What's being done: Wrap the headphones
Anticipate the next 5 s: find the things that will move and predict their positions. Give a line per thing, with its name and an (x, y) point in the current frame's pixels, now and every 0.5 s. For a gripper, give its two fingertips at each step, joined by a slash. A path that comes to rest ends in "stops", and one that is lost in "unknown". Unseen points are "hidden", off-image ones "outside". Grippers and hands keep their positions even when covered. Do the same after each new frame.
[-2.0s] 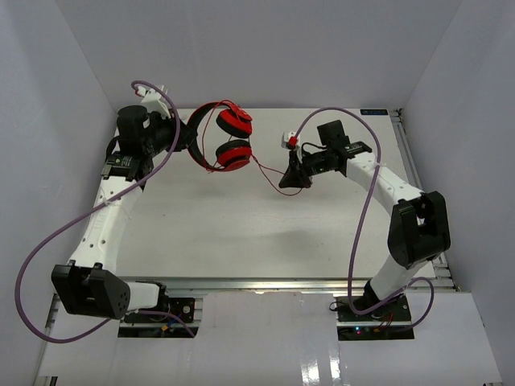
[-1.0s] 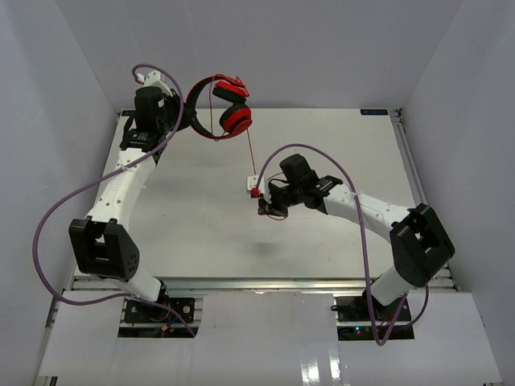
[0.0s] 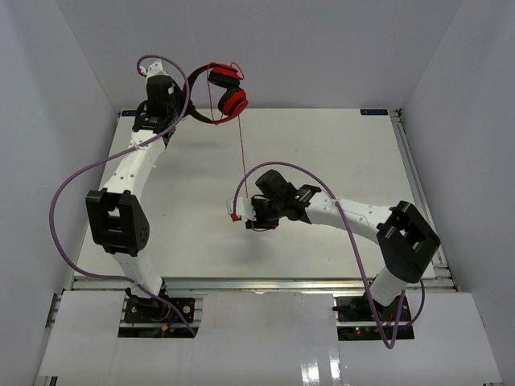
robot's left gripper: (187, 102)/(189, 101) (188, 103)/(189, 102) (189, 102)/(191, 101) (190, 100)/(192, 99) (190, 99)/(192, 98) (188, 103)/(190, 102) (178, 94)/(180, 93) (179, 99)/(181, 98) (179, 100)/(182, 99) (181, 99)/(183, 98) (179, 94)/(181, 93)
robot's right gripper: (255, 226)/(254, 216) (257, 222)/(255, 209) (257, 217)/(254, 194) (261, 211)/(259, 190) (263, 210)/(261, 192) (258, 165)/(267, 143) (249, 131)/(254, 111) (254, 134)/(262, 116) (228, 130)/(236, 114) (217, 140)/(220, 136) (218, 173)/(218, 173)

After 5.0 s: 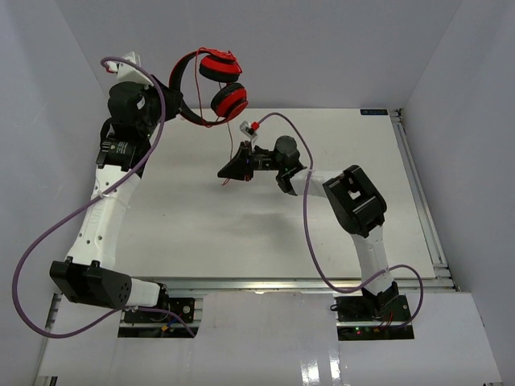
red and black wired headphones: (212, 88) (227, 105) (241, 123) (250, 140) (258, 148) (263, 149) (264, 150) (264, 147) (269, 114) (259, 122) (250, 116)
robot's left gripper: (179, 94)/(181, 93) (181, 91)/(183, 90) (208, 121)/(210, 121) (222, 134)/(224, 134) (235, 139)/(236, 139) (237, 140)/(238, 140) (237, 142)/(239, 143) (237, 139)/(239, 140) (243, 118)/(245, 118) (234, 128)/(236, 128) (224, 126)/(225, 125)
robot's right gripper: (218, 173)/(218, 173) (233, 166)/(233, 166) (278, 162)/(278, 161) (274, 135)/(274, 134) (276, 130)/(276, 125) (285, 117)/(287, 108) (294, 102)/(297, 94) (288, 112)/(288, 112) (261, 147)/(261, 147) (284, 127)/(284, 127) (291, 134)/(291, 133)

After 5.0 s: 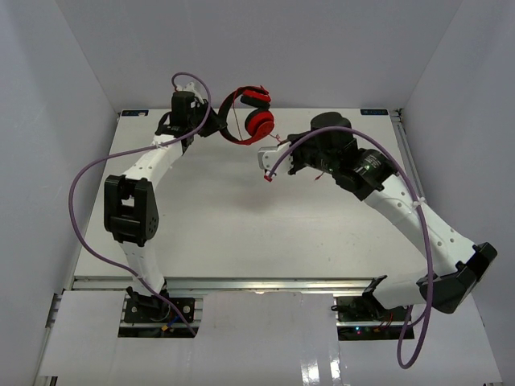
red and black wired headphones: (249, 116) (249, 101) (248, 106) (250, 121) (258, 142) (267, 162) (270, 165) (270, 142) (268, 116) stops
robot's left gripper: (224, 124)/(225, 123) (226, 113)/(228, 112) (224, 116)/(226, 115) (229, 143)/(231, 143) (238, 159)/(240, 159) (246, 163)/(248, 164) (243, 150)/(245, 151) (245, 123)/(246, 124) (237, 97)/(240, 97) (235, 107)/(237, 107) (236, 110)/(238, 110)
robot's right gripper: (288, 137)/(288, 137) (266, 164)/(266, 164) (251, 165)/(251, 165) (255, 129)/(254, 128) (273, 118)/(272, 117) (277, 116)/(277, 115) (295, 127)/(296, 126) (272, 153)/(273, 152) (261, 163)/(264, 153) (281, 171)/(291, 153) (259, 133)/(272, 122)

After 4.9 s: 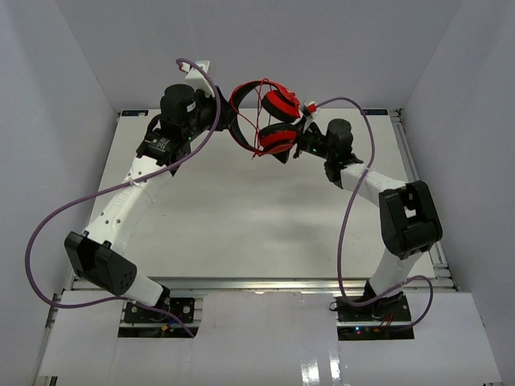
red and black wired headphones: (268, 117) (268, 117) (267, 125) (264, 137) (263, 138) (255, 128) (248, 117) (235, 120) (233, 136) (239, 156) (245, 163)
robot's left gripper: (236, 109)/(238, 109) (237, 110)/(239, 110) (235, 111)/(237, 112) (233, 131)/(235, 131) (231, 129)/(233, 130) (217, 102)/(219, 102) (220, 111)/(222, 110) (212, 134)/(214, 133) (206, 146)/(207, 145) (209, 169)/(211, 168) (217, 168)/(219, 167)
robot's right gripper: (265, 146)/(277, 133) (249, 128)/(257, 121) (260, 124)/(260, 124) (308, 70)/(308, 70) (310, 83)/(311, 83) (275, 143)/(275, 143) (267, 154)/(268, 154) (264, 173)/(264, 172) (253, 188)/(253, 188) (249, 198)/(250, 198) (250, 198)/(252, 197)

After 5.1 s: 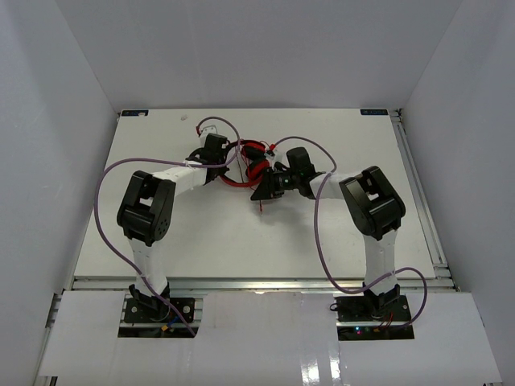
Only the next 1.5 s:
robot's left gripper: (217, 168)/(219, 167) (218, 170)/(220, 170) (220, 170)/(222, 170) (210, 155)/(234, 154)
robot's right gripper: (251, 197)/(253, 197) (246, 180)/(251, 178) (242, 175)/(247, 173) (270, 184)/(278, 166)

